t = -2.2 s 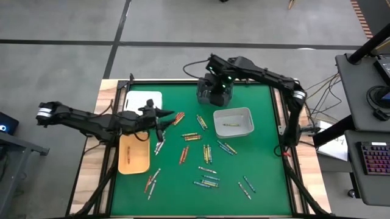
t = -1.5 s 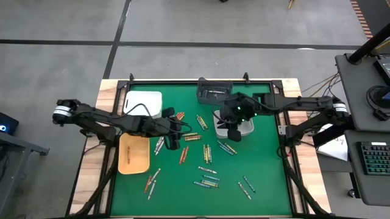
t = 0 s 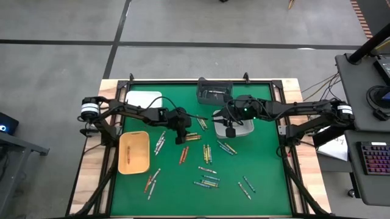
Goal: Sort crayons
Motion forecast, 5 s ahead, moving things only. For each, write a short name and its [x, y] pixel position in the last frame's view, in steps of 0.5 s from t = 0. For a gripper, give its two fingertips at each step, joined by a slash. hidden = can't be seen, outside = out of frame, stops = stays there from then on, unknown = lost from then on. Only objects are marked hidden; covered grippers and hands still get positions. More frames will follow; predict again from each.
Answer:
yellow crayon: [190, 134] [190, 134] [190, 133] [190, 131] [192, 125] [194, 121] [197, 122] [201, 124] stops
robot's left gripper: [189, 127]/[190, 132] [189, 129]/[190, 134] [189, 129]/[189, 134] [189, 130]/[189, 130] [192, 124]/[192, 124] [193, 121]/[193, 121] [197, 122]/[197, 122] [202, 127]/[202, 127] [202, 121]/[202, 121] stops
robot's right gripper: [212, 120]/[212, 117] [212, 125]/[211, 122] [211, 125]/[211, 122] [211, 125]/[211, 122] [212, 130]/[211, 127] [208, 130]/[208, 127] [211, 123]/[211, 120] [210, 121]/[210, 117] [208, 119]/[208, 114] [201, 123]/[201, 118] [200, 124]/[200, 119]

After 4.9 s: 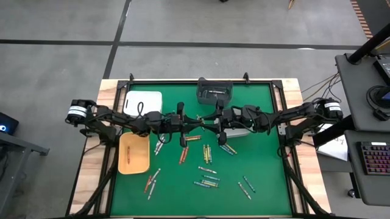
yellow crayon: [202, 123] [202, 123] [202, 122] [202, 121] hidden hidden hidden [226, 117] stops
robot's left gripper: [203, 123]/[203, 123] [203, 124]/[203, 124] [203, 124]/[203, 124] [201, 117]/[202, 123] [199, 115]/[200, 122] [190, 108]/[192, 115] [190, 114]/[192, 120] [183, 126]/[185, 129] [180, 133]/[183, 136] [165, 139]/[168, 142] [162, 140]/[165, 143]
robot's right gripper: [200, 124]/[200, 119] [200, 124]/[200, 119] [200, 122]/[200, 121] [207, 113]/[207, 112] [225, 115]/[225, 115] [224, 117]/[226, 114] [221, 120]/[222, 116] [219, 123]/[219, 121] [217, 122]/[218, 119] stops

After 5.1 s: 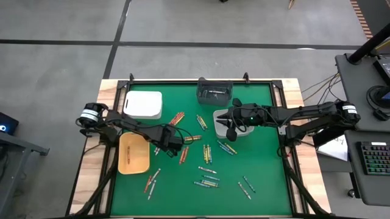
white crayon: [160, 147] [160, 147] [160, 147] [160, 146] [161, 147] [167, 144] [194, 136] [198, 129] [197, 124] [197, 122] [197, 120]
robot's left gripper: [161, 140]/[165, 143] [162, 141]/[165, 144] [163, 142]/[166, 144] [164, 141]/[166, 144] [167, 143]/[167, 144] [174, 141]/[174, 141] [199, 135]/[199, 135] [198, 129]/[198, 129] [198, 124]/[198, 124] [198, 121]/[198, 121] [197, 120]/[198, 123]
robot's right gripper: [216, 121]/[217, 118] [216, 121]/[217, 118] [216, 121]/[217, 118] [216, 121]/[217, 118] [216, 121]/[217, 118] [216, 121]/[217, 119] [214, 125]/[214, 122] [205, 129]/[205, 126] [196, 130]/[196, 123] [195, 122]/[195, 121] [194, 122]/[195, 122]

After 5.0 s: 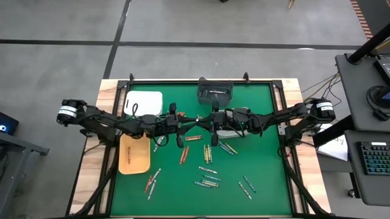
white crayon: [197, 120] [200, 112] hidden hidden [215, 92] stops
robot's left gripper: [197, 120]/[198, 123] [186, 105]/[189, 110] [175, 90]/[178, 94] [173, 86]/[175, 90] [154, 81]/[157, 84] [155, 98]/[158, 100] [164, 98]/[166, 99] [177, 106]/[179, 107] [168, 134]/[171, 136] [178, 134]/[179, 137] [186, 119]/[186, 120]
robot's right gripper: [194, 122]/[195, 122] [209, 93]/[209, 93] [218, 86]/[218, 85] [214, 87]/[214, 86] [202, 84]/[203, 81] [201, 85]/[203, 84] [206, 85]/[208, 84] [221, 101]/[222, 99] [224, 105]/[225, 103] [223, 107]/[224, 105] [217, 102]/[219, 100]

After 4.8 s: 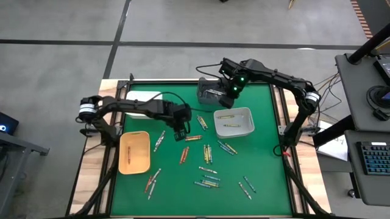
orange crayon: hidden [175, 118] [175, 118] [175, 118] [175, 118] [175, 118] [174, 118] [173, 117] [172, 113] [167, 100] [146, 97]
robot's left gripper: [183, 125]/[183, 126] [183, 114]/[184, 115] [183, 115]/[183, 116] [178, 114]/[180, 116] [177, 111]/[179, 114] [176, 111]/[178, 114] [176, 111]/[178, 114] [178, 113]/[178, 113] [178, 111]/[178, 111] [174, 94]/[174, 94] [148, 93]/[148, 93]
robot's right gripper: [223, 106]/[224, 104] [216, 101]/[217, 99] [213, 98]/[214, 97] [212, 98]/[214, 97] [211, 97]/[213, 96] [211, 97]/[213, 96] [211, 97]/[213, 96] [211, 96]/[212, 95] [211, 96]/[212, 95] [210, 94]/[211, 93] [207, 92]/[209, 92]

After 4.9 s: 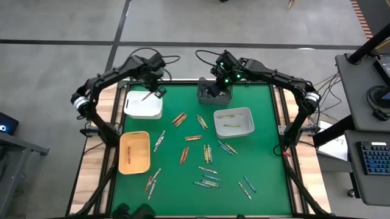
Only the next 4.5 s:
orange crayon: [147, 96] [139, 102] [134, 115] [131, 132] [129, 149] [132, 151] [140, 150] [143, 150] [148, 150] hidden
robot's left gripper: [153, 90]/[153, 90] [140, 100]/[140, 100] [139, 95]/[140, 95] [139, 124]/[139, 124] [130, 143]/[130, 143] [131, 140]/[132, 140] [136, 133]/[138, 133] [157, 106]/[158, 107] [171, 110]/[172, 111] [181, 139]/[181, 140]
robot's right gripper: [208, 93]/[209, 92] [207, 92]/[208, 91] [206, 91]/[207, 90] [206, 91]/[207, 90] [206, 91]/[207, 89] [206, 90]/[207, 89] [209, 94]/[211, 93] [216, 120]/[218, 118] [227, 135]/[228, 132] [222, 170]/[222, 168]

